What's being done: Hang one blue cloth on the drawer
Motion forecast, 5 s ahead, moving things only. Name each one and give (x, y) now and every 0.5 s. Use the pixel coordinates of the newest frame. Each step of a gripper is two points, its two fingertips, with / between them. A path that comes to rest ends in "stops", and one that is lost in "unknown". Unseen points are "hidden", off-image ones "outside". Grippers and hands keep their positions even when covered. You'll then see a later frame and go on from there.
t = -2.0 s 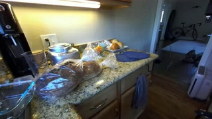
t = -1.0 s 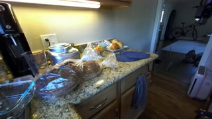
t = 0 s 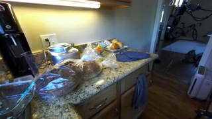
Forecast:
gripper: (172, 30)/(168, 32) (171, 32)/(167, 34) (161, 38)/(159, 40) (150, 40)/(148, 43) (143, 42)/(142, 45) (142, 43)/(142, 46) (137, 47)/(138, 50) (132, 47)/(134, 50) (129, 51)/(131, 53) (127, 51)/(129, 54) (125, 51)/(128, 54)

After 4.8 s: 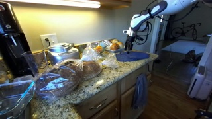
blue oven mitt: (136, 55) (136, 55) (135, 55) (135, 55) (137, 52) (138, 51) (139, 52) (140, 52) (143, 52) (148, 53) (152, 57)
gripper: (125, 50)/(128, 54) (125, 52)/(128, 55) (126, 53)/(127, 55) (126, 53)/(127, 54) (128, 47)/(128, 48) (132, 44)/(132, 44) (134, 45)/(134, 45) (134, 45)/(134, 45) (137, 43)/(136, 43) (143, 42)/(143, 42) (147, 48)/(147, 48)

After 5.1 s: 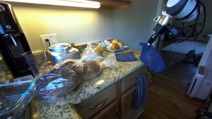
blue oven mitt: (152, 58) (152, 58) (157, 62) (162, 67) (167, 71) (166, 71) (166, 71) (169, 76) (172, 81) (172, 83) (167, 80)
gripper: (147, 47)/(147, 48) (147, 48)/(147, 48) (152, 52)/(152, 52) (159, 57)/(159, 58) (162, 60)/(162, 60) (162, 61)/(162, 61) (162, 61)/(162, 61) (165, 67)/(165, 67) (169, 73)/(169, 73) (167, 73)/(167, 73) (162, 71)/(162, 71)

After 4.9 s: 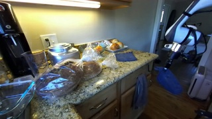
blue oven mitt: (169, 81) (163, 80) (162, 82) (162, 83) (161, 85) (161, 85) (161, 86) (156, 85) (151, 84) stops
gripper: (164, 71)/(164, 72) (158, 71)/(158, 71) (156, 73)/(156, 73) (157, 75)/(157, 76) (157, 77)/(157, 77) (157, 77)/(157, 77) (157, 77)/(157, 77) (157, 76)/(157, 77) (162, 73)/(164, 75) (165, 64)/(166, 67) (168, 57)/(168, 60)

